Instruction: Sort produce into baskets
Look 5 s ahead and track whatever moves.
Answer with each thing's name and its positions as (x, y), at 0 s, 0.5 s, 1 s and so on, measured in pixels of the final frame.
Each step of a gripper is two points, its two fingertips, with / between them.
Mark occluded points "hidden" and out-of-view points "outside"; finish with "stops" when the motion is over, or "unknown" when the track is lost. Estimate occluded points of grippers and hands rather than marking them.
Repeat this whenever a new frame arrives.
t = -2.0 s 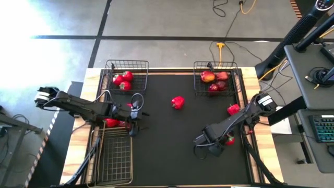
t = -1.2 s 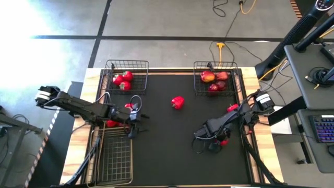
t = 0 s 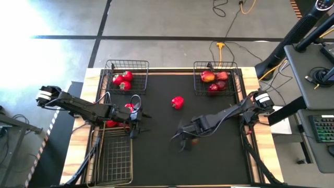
red tomato: (194, 139) (173, 126) (171, 128) (170, 129) (174, 127) (181, 121) (176, 123) (173, 123) (161, 115) (136, 87) (126, 77)
left gripper: (152, 117)/(151, 130) (152, 118)/(151, 130) (155, 119)/(154, 131) (159, 120)/(158, 133) (167, 122)/(166, 135) (174, 120)/(174, 132) (177, 118)/(177, 130) (177, 118)/(176, 129) (164, 110)/(165, 120) (137, 84)/(136, 93) (128, 73)/(125, 83)
right gripper: (192, 133)/(192, 145) (172, 120)/(169, 131) (172, 120)/(171, 133) (173, 120)/(172, 134) (174, 120)/(173, 133) (181, 116)/(177, 128) (179, 118)/(175, 129) (176, 119)/(173, 131) (177, 121)/(174, 134) stops

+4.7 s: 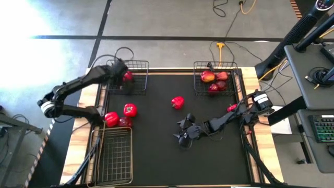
left gripper: (127, 73)/(125, 83) (128, 74)/(125, 83) (129, 74)/(126, 84) (130, 75)/(126, 85) (135, 76)/(129, 86) (139, 78)/(132, 87) (138, 87)/(130, 94) (133, 102)/(124, 104) (130, 114)/(119, 112) (128, 119)/(118, 116) (128, 120)/(118, 117)
right gripper: (176, 123)/(173, 135) (176, 123)/(172, 135) (175, 122)/(171, 135) (174, 122)/(170, 135) (174, 120)/(171, 132) (175, 117)/(171, 130) stops

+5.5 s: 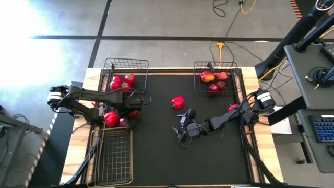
dark red apple: (125, 123) (124, 123) (124, 123) (127, 122) (132, 121) (140, 119) (146, 117) (148, 117) (150, 117) (158, 115) (165, 113)
red bell pepper: (111, 119) (111, 119) (110, 119) (110, 121) (115, 119) (121, 116) stops
left gripper: (128, 120)/(118, 118) (132, 118)/(124, 115) (126, 120)/(117, 117) (124, 122)/(116, 119) (127, 122)/(120, 119) (135, 120)/(128, 118) (139, 118)/(133, 118) (140, 116)/(135, 117) (144, 115)/(140, 117) (151, 114)/(149, 117) (160, 115)/(159, 119)

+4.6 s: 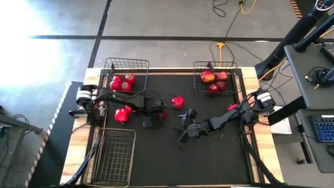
dark red apple: (160, 114) (168, 113) (172, 113) (173, 114) (172, 112) (171, 111) (171, 112) (168, 115) (164, 116) stops
left gripper: (153, 114)/(151, 117) (163, 116)/(162, 120) (164, 116)/(163, 123) (159, 116)/(158, 119) (156, 120)/(155, 123) (156, 123)/(155, 125) (158, 125)/(157, 128) (159, 124)/(158, 126) (159, 122)/(158, 125) (157, 123)/(156, 126) (154, 121)/(153, 123)
right gripper: (177, 115)/(173, 127) (183, 113)/(178, 126) (186, 113)/(181, 126) (184, 112)/(177, 125) (176, 112)/(169, 123) (171, 107)/(165, 119) (171, 108)/(166, 118) (167, 109)/(165, 121) (165, 109)/(164, 123) (165, 109)/(164, 123) (169, 111)/(168, 123)

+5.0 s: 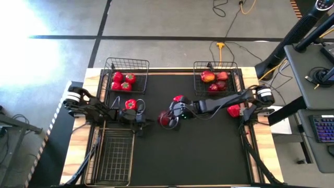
dark red apple: (165, 118) (165, 120) (164, 121) hidden hidden hidden (207, 78) (207, 84) (206, 86) stops
right gripper: (169, 111)/(168, 123) (166, 113)/(166, 126) (164, 115)/(165, 128) (164, 114)/(166, 126) (169, 105)/(171, 118) (186, 83)/(188, 95) (206, 73)/(207, 84) (206, 77)/(207, 89) (193, 82)/(194, 94) (180, 102)/(181, 114) (175, 110)/(177, 123)

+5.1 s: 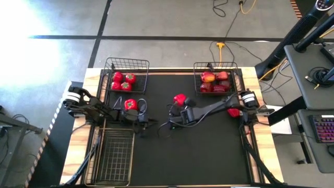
red bell pepper: (179, 100) (180, 100) hidden hidden hidden (175, 114) (173, 114) (170, 114) (164, 108) (151, 87) (145, 109)
left gripper: (159, 121)/(158, 123) (160, 118)/(159, 125) (164, 118)/(164, 126) (163, 116)/(164, 125) (164, 113)/(165, 124) (169, 112)/(170, 124) (172, 111)/(172, 123) (172, 110)/(173, 121) (164, 103)/(167, 114) (148, 83)/(153, 93) (146, 103)/(145, 116)
right gripper: (174, 110)/(176, 123) (176, 97)/(177, 111) (178, 93)/(179, 106) (177, 96)/(179, 107) (175, 107)/(176, 119) (174, 108)/(175, 120) (171, 109)/(172, 121) (170, 109)/(171, 122) (177, 110)/(173, 124) (182, 112)/(174, 124) (187, 108)/(179, 119)

